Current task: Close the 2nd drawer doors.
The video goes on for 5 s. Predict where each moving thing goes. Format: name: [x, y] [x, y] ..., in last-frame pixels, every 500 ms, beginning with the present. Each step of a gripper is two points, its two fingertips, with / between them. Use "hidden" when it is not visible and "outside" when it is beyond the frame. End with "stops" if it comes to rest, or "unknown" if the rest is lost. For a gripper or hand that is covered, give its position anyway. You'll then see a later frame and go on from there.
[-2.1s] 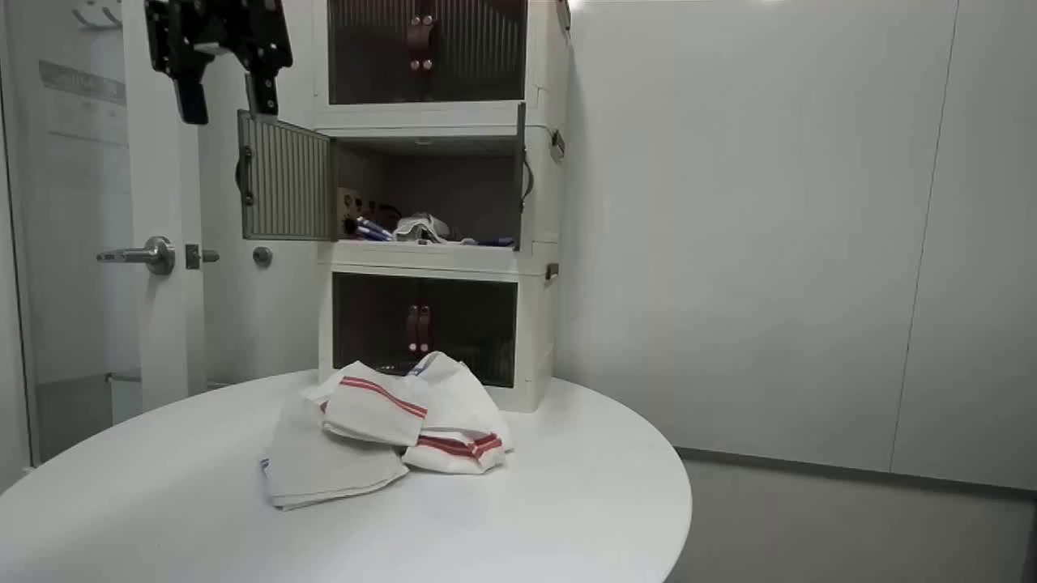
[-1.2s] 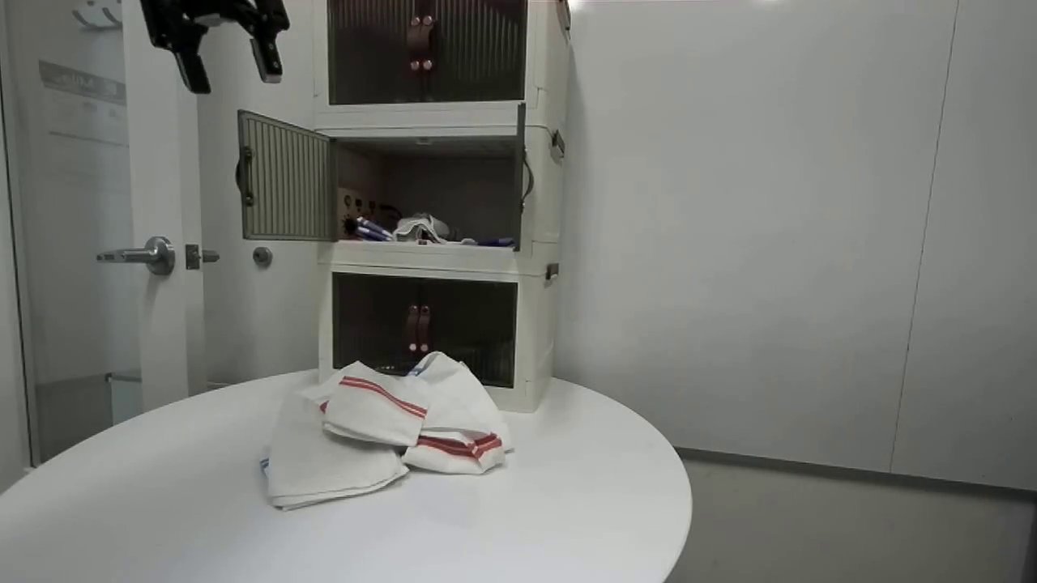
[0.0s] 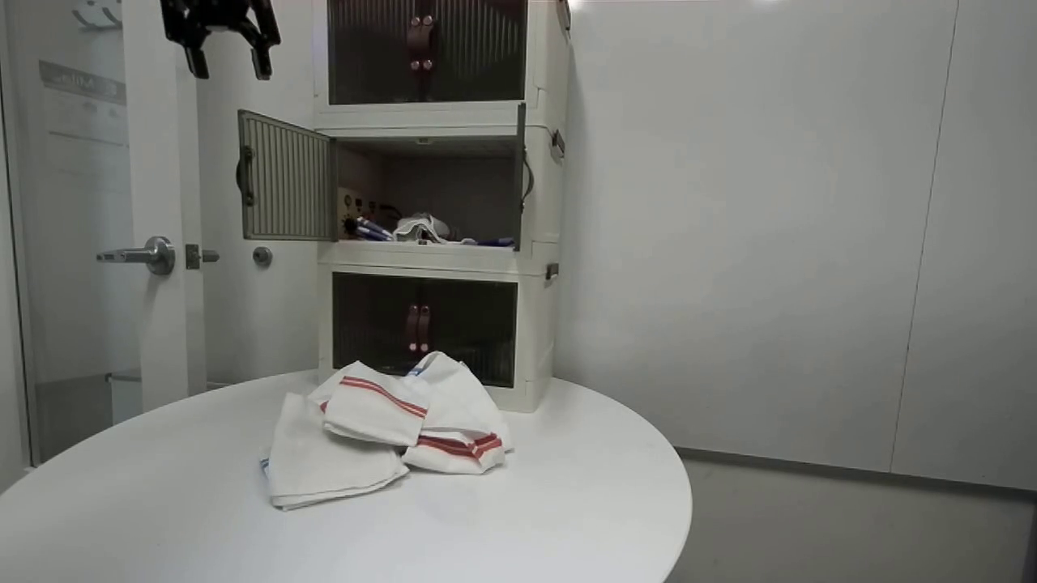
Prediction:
translucent cabinet door with red handle: [287, 181] [287, 181] [287, 181] [303, 182] [321, 183] [349, 184] [368, 188] stops
gripper: [264, 81]/[208, 81] [250, 98]/[198, 100] [264, 108]/[220, 118] [304, 109]/[268, 128] [332, 113]/[300, 138] [374, 100]/[349, 132] [388, 89]/[362, 120] [355, 100]/[317, 114] [337, 133]/[291, 136] [356, 155]/[313, 156] [381, 158]/[341, 159]

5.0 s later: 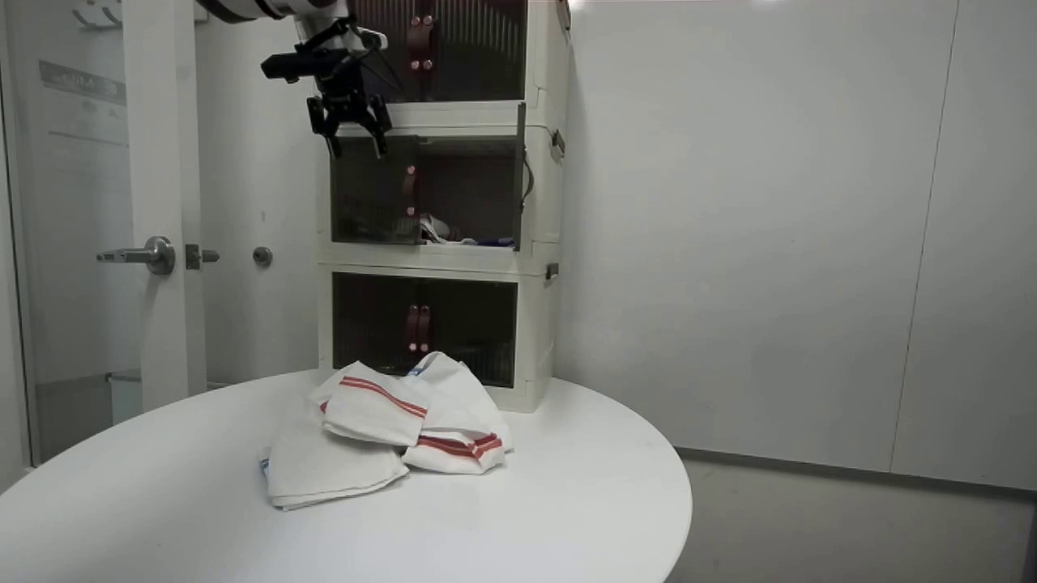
gripper: [381, 158]/[341, 159] [399, 160]/[361, 162] [399, 161]/[360, 163] [389, 172]/[348, 175] [383, 153]/[335, 157] [394, 91]/[338, 101] [449, 43]/[387, 67] [488, 36]/[424, 65] [530, 73]/[468, 96] [535, 112]/[477, 129] [532, 118]/[476, 132]

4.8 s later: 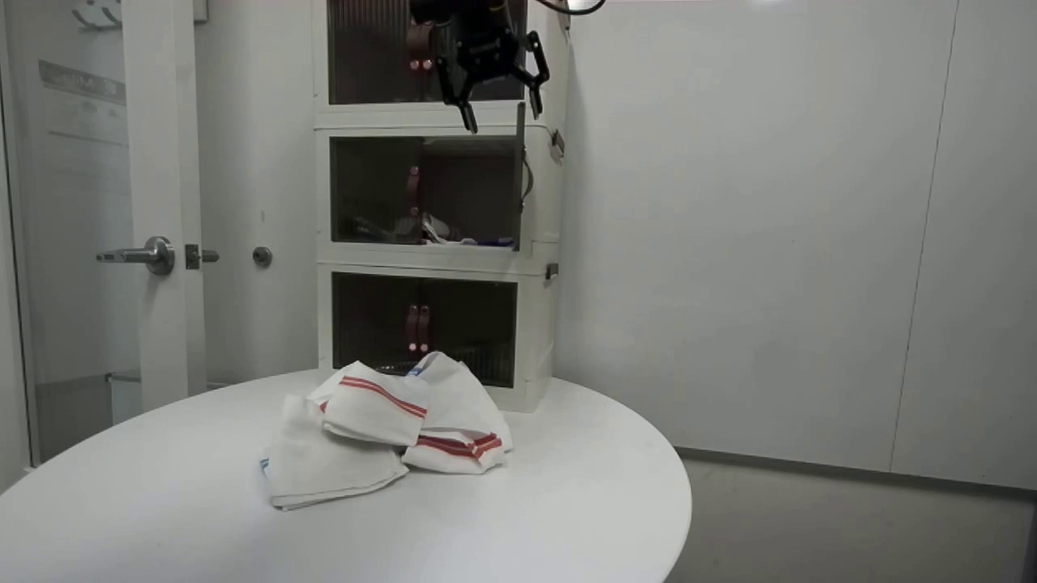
translucent cabinet door with red handle: [520, 178] [512, 181] [494, 182] [478, 184] [475, 185] stops
gripper: [536, 118]/[479, 133] [520, 120]/[463, 132] [489, 125]/[434, 136] [459, 120]/[405, 130] [418, 111]/[363, 116] [422, 83]/[363, 87] [449, 13]/[380, 18] [499, 63]/[440, 80] [509, 122]/[458, 141] [492, 145]/[445, 162] [464, 146]/[418, 161]

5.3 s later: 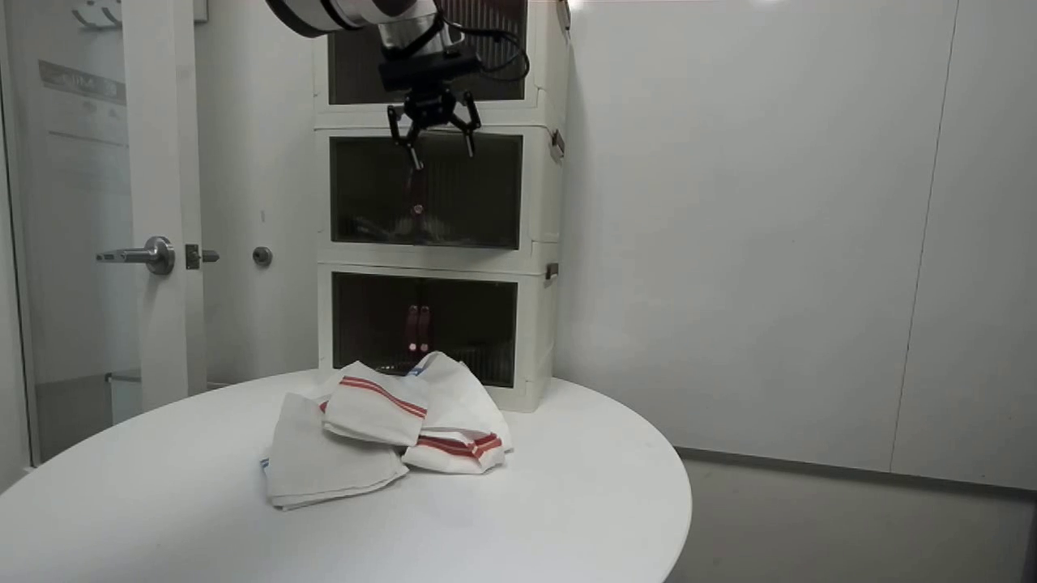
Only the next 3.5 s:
gripper: [469, 156]/[422, 168] [472, 164]/[427, 172] [472, 166]/[428, 172] [473, 165]/[429, 170] [480, 147]/[432, 153] [416, 160]/[361, 162] [307, 156]/[248, 149] [252, 135]/[187, 127]

